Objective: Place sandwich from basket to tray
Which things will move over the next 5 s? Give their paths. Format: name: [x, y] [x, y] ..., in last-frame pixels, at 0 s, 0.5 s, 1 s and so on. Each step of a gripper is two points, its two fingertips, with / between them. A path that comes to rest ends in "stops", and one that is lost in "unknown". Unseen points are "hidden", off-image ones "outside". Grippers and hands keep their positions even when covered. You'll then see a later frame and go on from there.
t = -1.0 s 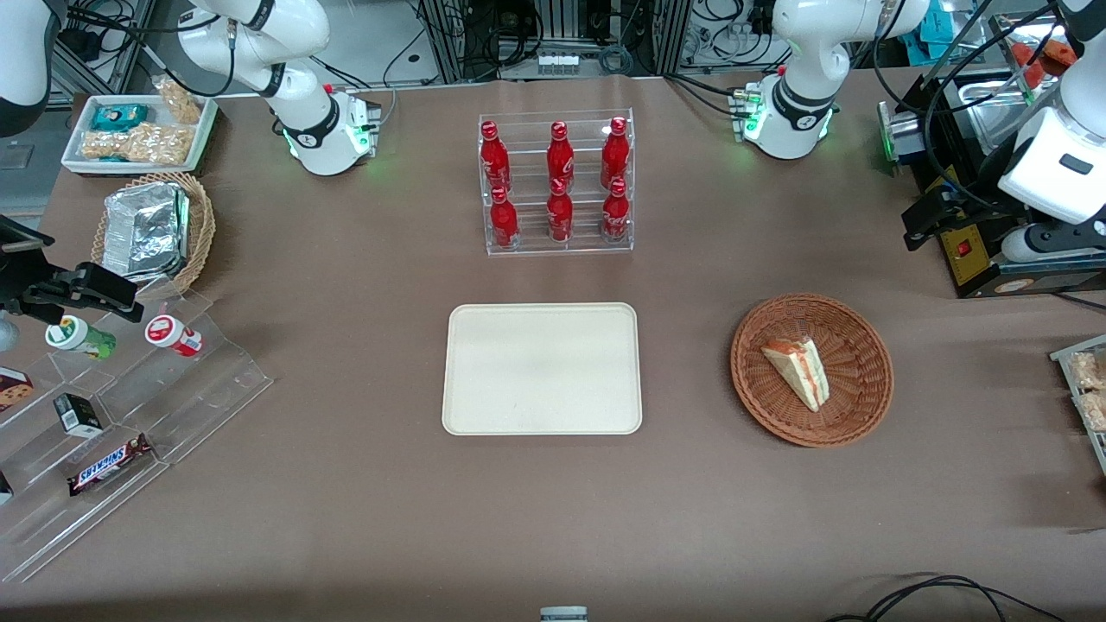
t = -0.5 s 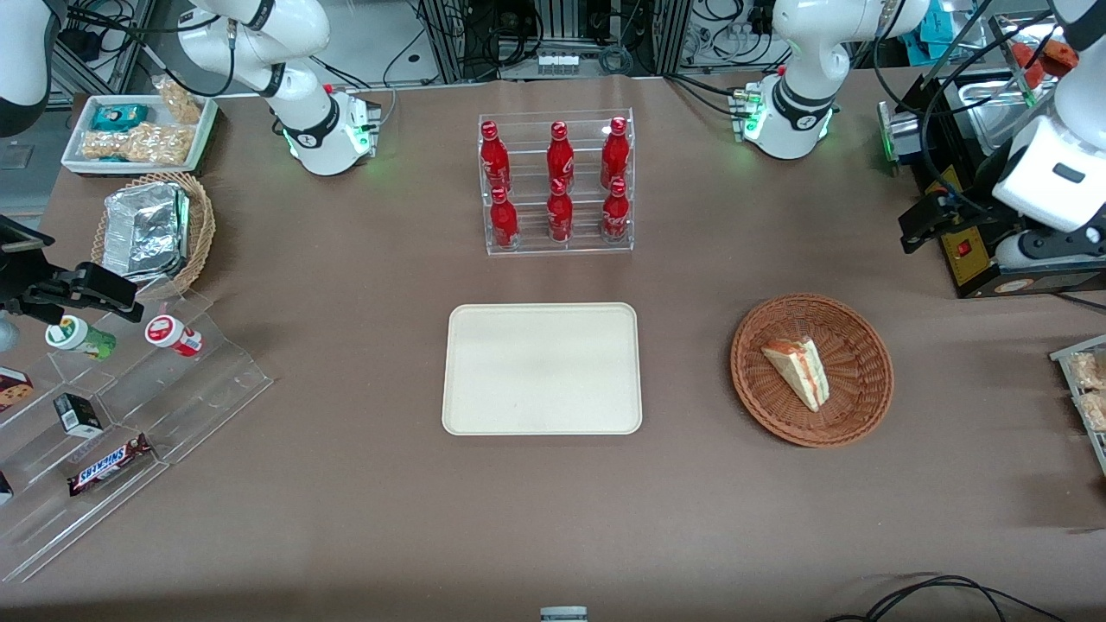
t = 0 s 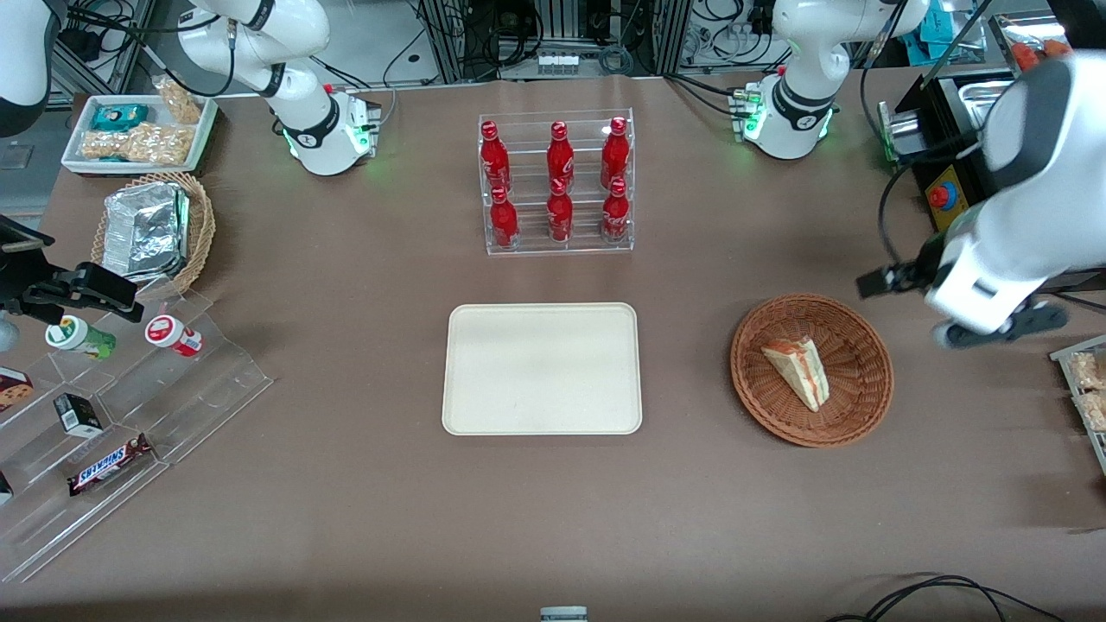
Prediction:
triangular sandwich: [798, 370] [798, 370] [798, 370] [799, 370] [800, 379] [781, 385] [695, 382] [610, 379] [550, 377] stops
gripper: [866, 292]/[928, 278] [808, 351]/[857, 331] [782, 360]/[819, 337] [781, 360]/[818, 336] [790, 366]/[803, 355] [789, 368]/[796, 363] [660, 333]/[669, 331] [553, 346]/[560, 345] [535, 360]/[563, 358] [576, 364]/[630, 348] [746, 313]/[810, 305]

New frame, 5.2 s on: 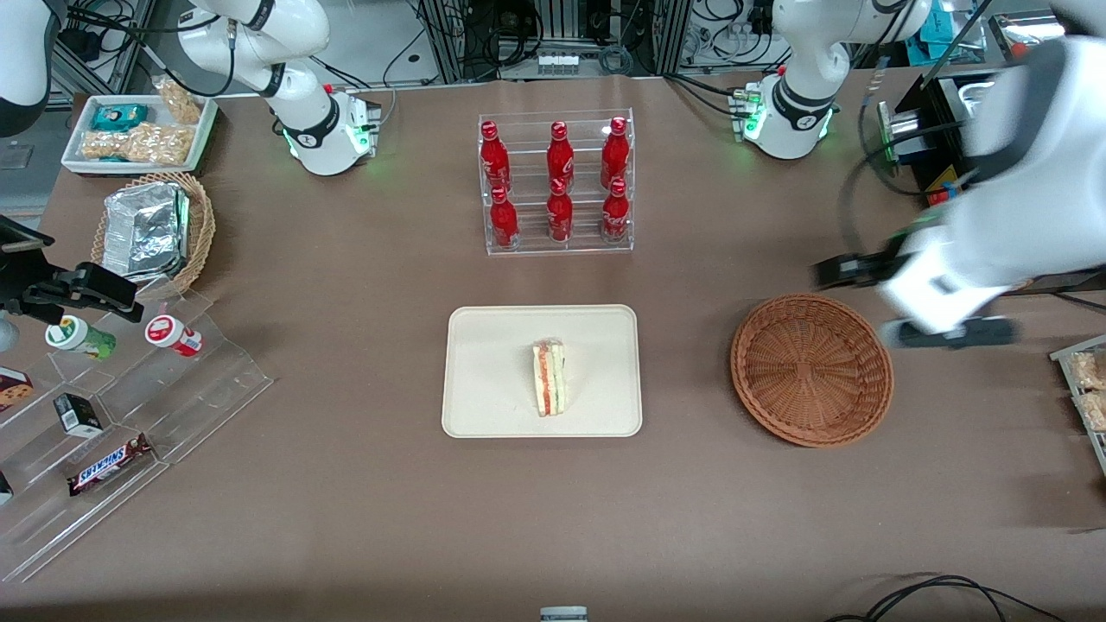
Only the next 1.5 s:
gripper: [822, 284]/[887, 281] [946, 245]/[1011, 243] [946, 230]/[1019, 225] [933, 207]/[1009, 203]

